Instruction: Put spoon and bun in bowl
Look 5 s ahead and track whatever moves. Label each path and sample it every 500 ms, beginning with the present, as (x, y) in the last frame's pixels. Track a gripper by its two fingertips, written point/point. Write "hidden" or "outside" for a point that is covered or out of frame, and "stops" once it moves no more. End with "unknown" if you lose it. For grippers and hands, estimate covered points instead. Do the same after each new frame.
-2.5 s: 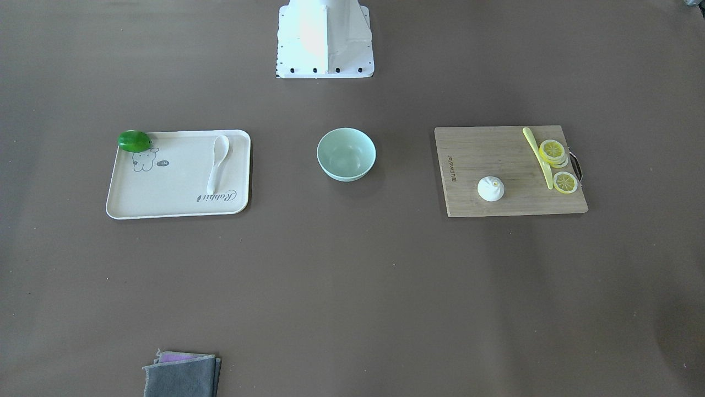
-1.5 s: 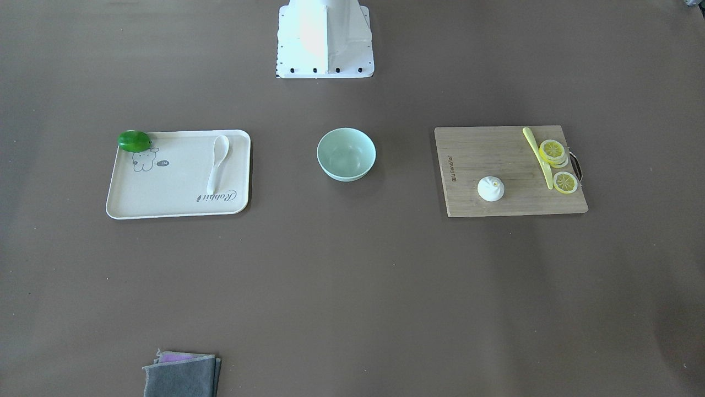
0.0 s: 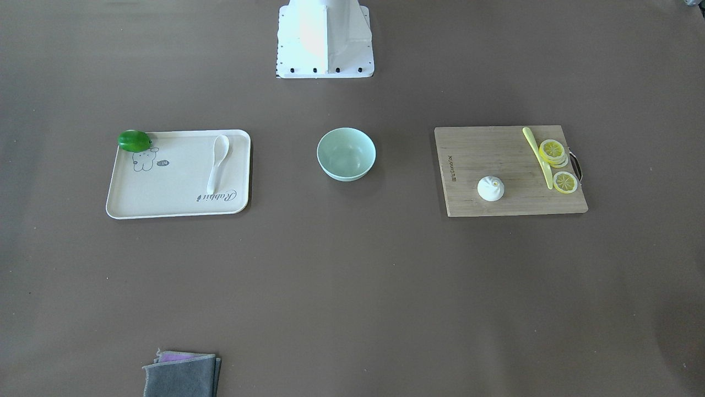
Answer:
white spoon: (218, 161) (218, 161) (218, 161) (218, 161) (219, 161) (232, 160) (247, 159) (266, 160) (306, 163) (333, 154) (336, 160)
robot's left gripper: outside/(668, 186) (631, 193)/(589, 193) (579, 195)/(536, 196) (558, 194)/(515, 195) (556, 193)/(514, 195) (554, 192)/(512, 195) (555, 192)/(513, 194) (561, 193)/(519, 196) (565, 193)/(523, 197) stops
robot's right gripper: outside (59, 182)/(11, 180) (148, 182)/(103, 177) (217, 183)/(178, 177) (228, 175)/(204, 172) (218, 173)/(215, 172) (223, 173)/(221, 172) (262, 175)/(259, 175) (304, 179)/(302, 177) (332, 168)/(330, 167) (346, 158)/(333, 152)

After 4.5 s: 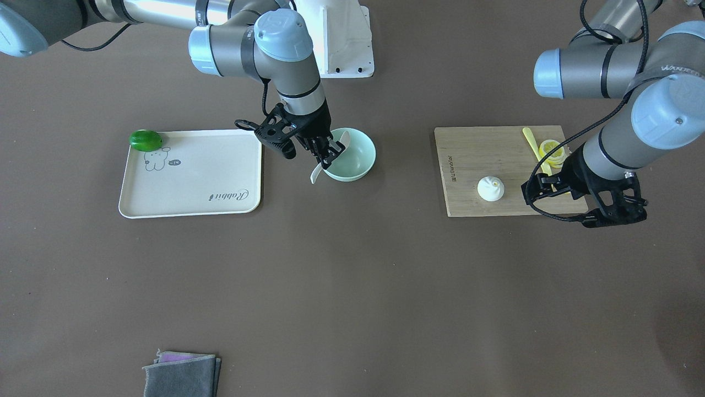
white bun: (491, 189) (491, 189) (491, 189) (491, 189) (491, 189) (469, 185) (409, 175) (368, 163) (352, 163) (356, 161) (358, 160)
robot's left gripper: (570, 196)/(528, 200) (568, 196)/(526, 200) (546, 197)/(506, 202) (509, 191)/(473, 196) (506, 183)/(473, 187) (483, 183)/(475, 184) (412, 171)/(404, 173) (365, 158)/(359, 159) (360, 148)/(343, 152) (384, 140)/(349, 148) (457, 167)/(420, 172)
robot's right gripper: (332, 168)/(330, 167) (346, 158)/(333, 152) (328, 154)/(295, 138) (286, 170)/(251, 154) (270, 176)/(234, 161) (267, 177)/(231, 162) (253, 183)/(218, 166) (248, 183)/(213, 168) (245, 185)/(210, 169) (239, 187)/(203, 172) (186, 203)/(146, 189)

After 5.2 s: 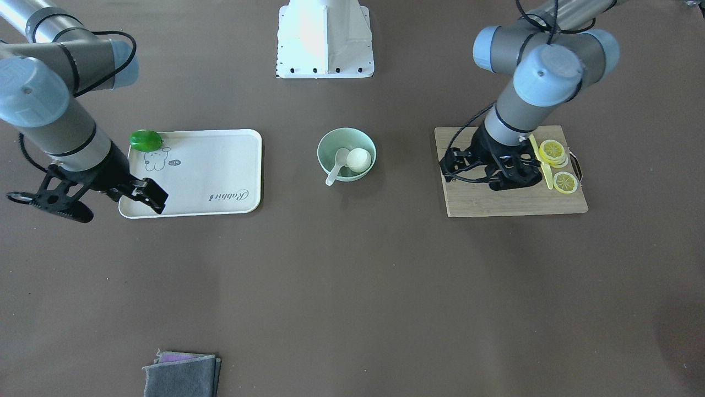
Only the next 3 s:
robot's left gripper: (499, 178)/(462, 181) (626, 190)/(583, 188) outside/(665, 167) outside/(689, 150) outside outside outside
robot's right gripper: (147, 213)/(105, 201) (15, 229)/outside outside outside outside outside outside

